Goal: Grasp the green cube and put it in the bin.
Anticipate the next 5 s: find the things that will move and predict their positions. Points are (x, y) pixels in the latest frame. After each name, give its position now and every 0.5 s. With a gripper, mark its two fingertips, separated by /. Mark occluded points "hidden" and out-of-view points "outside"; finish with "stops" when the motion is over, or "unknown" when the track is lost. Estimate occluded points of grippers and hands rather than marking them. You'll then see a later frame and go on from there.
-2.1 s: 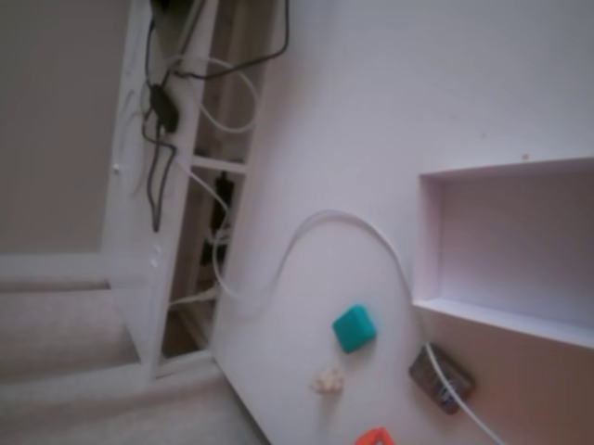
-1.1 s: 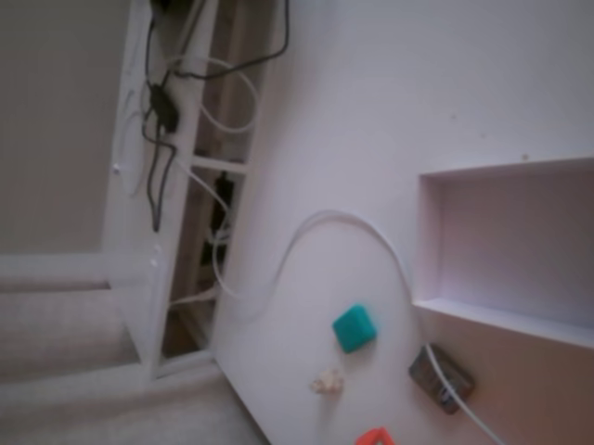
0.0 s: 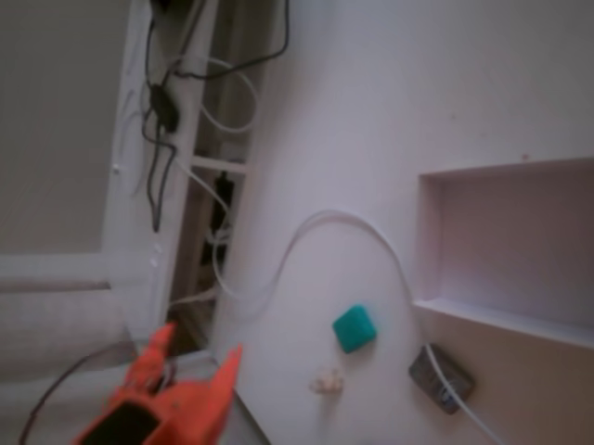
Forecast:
green cube: (355, 328) (355, 328) (355, 328) (355, 328) (356, 330) (357, 331) (366, 320) (410, 267) (453, 214) (492, 225) (500, 214)
orange gripper: (172, 324)/(240, 347) (225, 323)/(287, 350) (279, 321)/(334, 353) (332, 319)/(381, 356) (339, 319)/(381, 353) (343, 319)/(378, 349) (349, 308)/(383, 333) (384, 253)/(430, 281) (419, 197)/(477, 228) (426, 221)/(504, 268) (278, 288)/(388, 328)

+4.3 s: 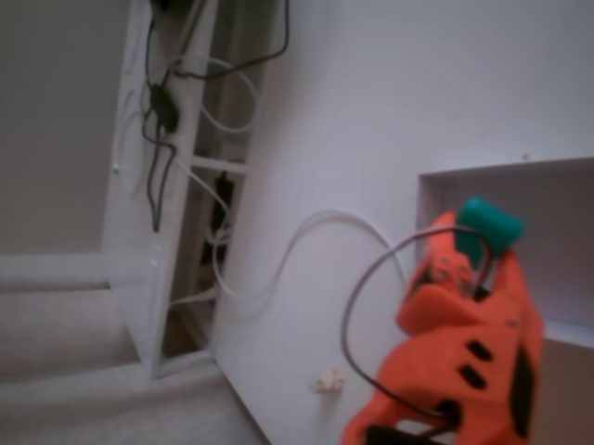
green cube: (486, 233) (500, 214) stops
orange gripper: (450, 214)/(509, 248) (390, 232)/(497, 299) (111, 373)/(223, 372) (235, 397)/(320, 403) (362, 418)/(385, 423) (376, 424)/(386, 424) stops

